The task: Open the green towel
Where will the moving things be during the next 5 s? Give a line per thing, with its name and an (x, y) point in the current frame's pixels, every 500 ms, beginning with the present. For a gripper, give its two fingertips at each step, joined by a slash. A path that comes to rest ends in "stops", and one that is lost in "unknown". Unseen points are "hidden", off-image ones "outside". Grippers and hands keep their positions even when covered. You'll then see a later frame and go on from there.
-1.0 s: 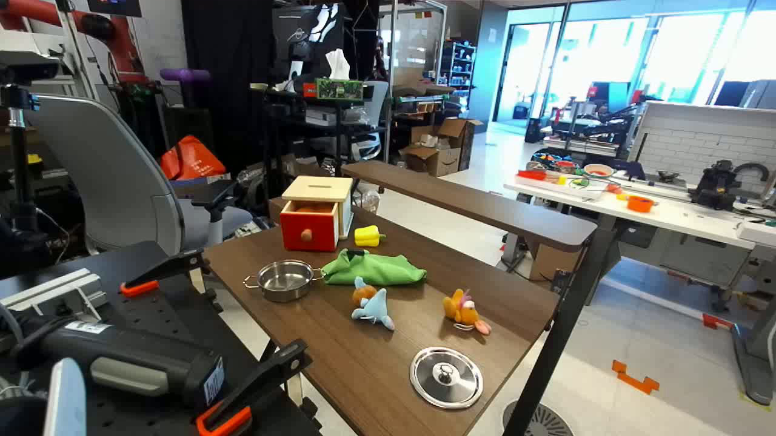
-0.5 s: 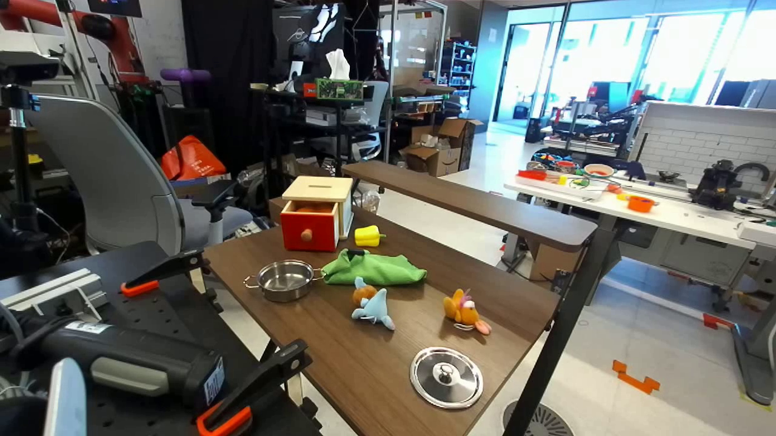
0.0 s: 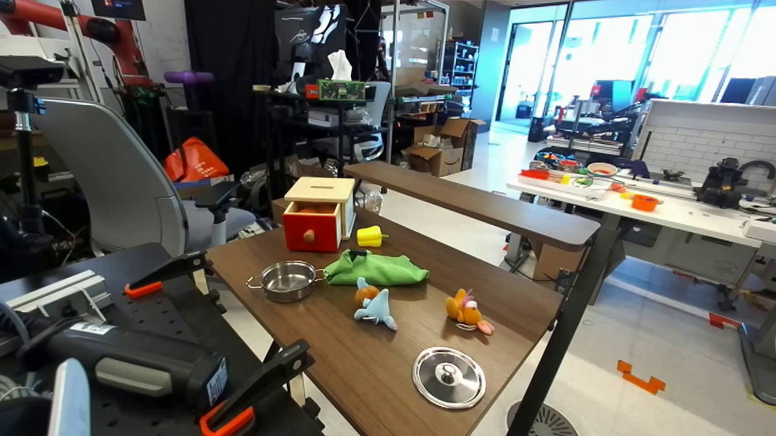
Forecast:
gripper: outside (304, 91)/(261, 90) (336, 179)/(296, 168) (355, 223)/(319, 208) (352, 246)/(317, 230) (351, 257)/(321, 242) (345, 261)/(334, 255) (351, 260)/(350, 260) (342, 254)/(341, 254) (326, 256)/(325, 256) (318, 263)/(318, 263)

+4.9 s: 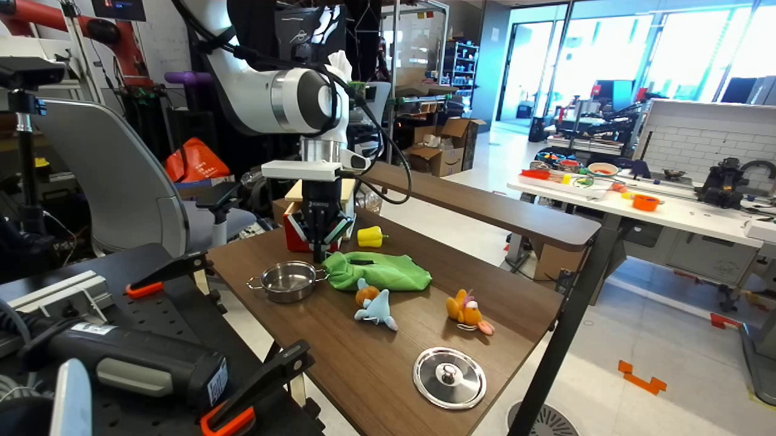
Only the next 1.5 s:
gripper: (321, 262)/(320, 262) (313, 262)/(313, 262) (318, 258)/(315, 258) (330, 256)/(305, 254)

